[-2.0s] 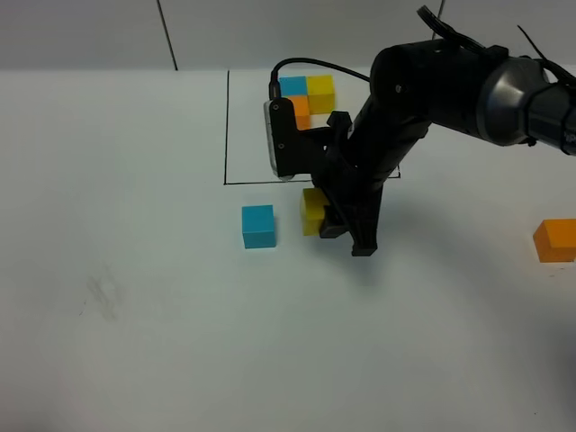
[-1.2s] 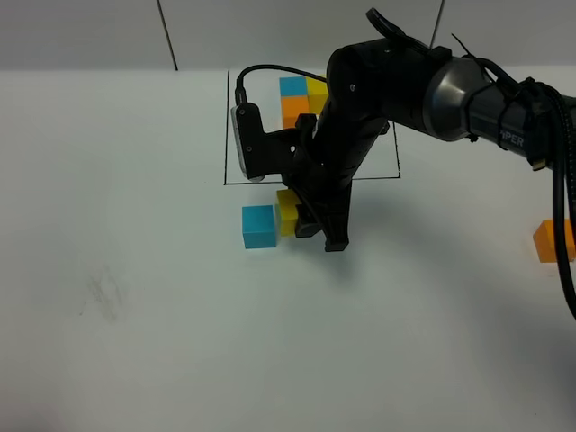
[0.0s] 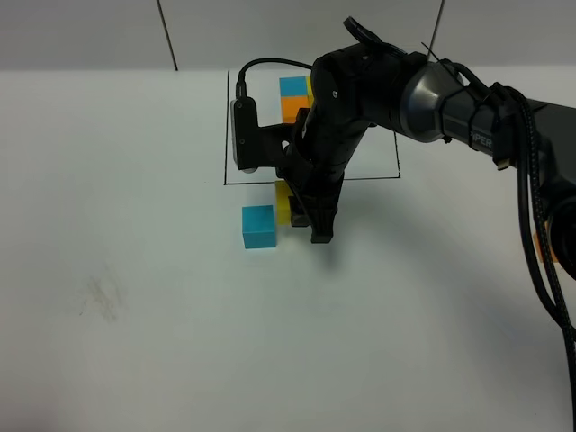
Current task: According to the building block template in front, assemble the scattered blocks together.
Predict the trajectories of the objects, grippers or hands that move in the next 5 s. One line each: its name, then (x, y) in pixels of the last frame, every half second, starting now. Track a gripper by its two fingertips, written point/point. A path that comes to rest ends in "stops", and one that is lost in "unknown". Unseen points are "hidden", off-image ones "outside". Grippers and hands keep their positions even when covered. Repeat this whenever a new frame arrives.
yellow block: (291, 203) (294, 217) (292, 216) (292, 221) (290, 225) stops
black robot gripper: (299, 221)/(297, 194) (301, 236)/(299, 209) (299, 235)/(297, 208) (298, 240)/(297, 212) (296, 244)/(295, 216) (293, 242)/(292, 214) (294, 242)/(292, 213) (295, 241)/(292, 206) (300, 226)/(296, 185) (326, 200)/(322, 164) (359, 186)/(355, 151)

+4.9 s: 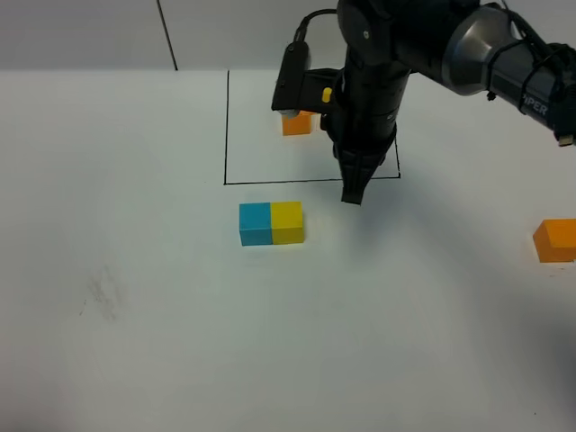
orange block: (556, 240) (556, 240) (556, 240) (556, 240) (556, 240) (556, 240) (556, 240) (556, 240) (549, 228) (538, 206) (526, 184)
black robot gripper: (347, 186)/(342, 151) (423, 184)/(421, 149) (506, 229)/(515, 190) (534, 218)/(561, 210) (532, 226)/(574, 222) (539, 229)/(574, 224) (537, 235)/(574, 229) (538, 244)/(574, 235) (537, 239)/(565, 222) (531, 221)/(546, 197) (525, 203)/(527, 171)

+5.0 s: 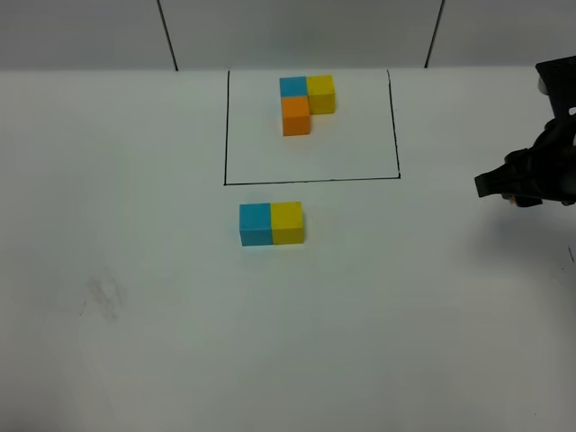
orange block: (526, 184) (462, 203) (430, 227) (365, 250) (309, 266) (279, 259) (251, 247) (239, 243) (249, 251) (253, 255) (256, 255)
black robot gripper: (525, 203)/(527, 171) (473, 226)/(456, 182) (436, 247)/(421, 201) (371, 279)/(356, 230) (314, 300)/(299, 251) (278, 287)/(276, 244) (238, 269)/(268, 239) (223, 260)/(258, 236) (230, 266)/(269, 247) (233, 269)/(273, 252) (234, 266)/(277, 254)

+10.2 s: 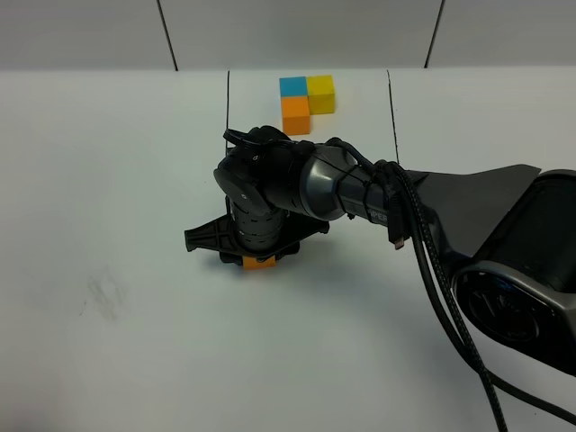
black robot gripper: (238, 257)/(280, 252) (219, 263)/(289, 249) (224, 272)/(292, 256) (217, 247)/(295, 229) (223, 214)/(300, 196) (258, 182)/(319, 171) (340, 158)/(383, 159) (453, 159)/(493, 164) (558, 274)/(574, 272) outside outside

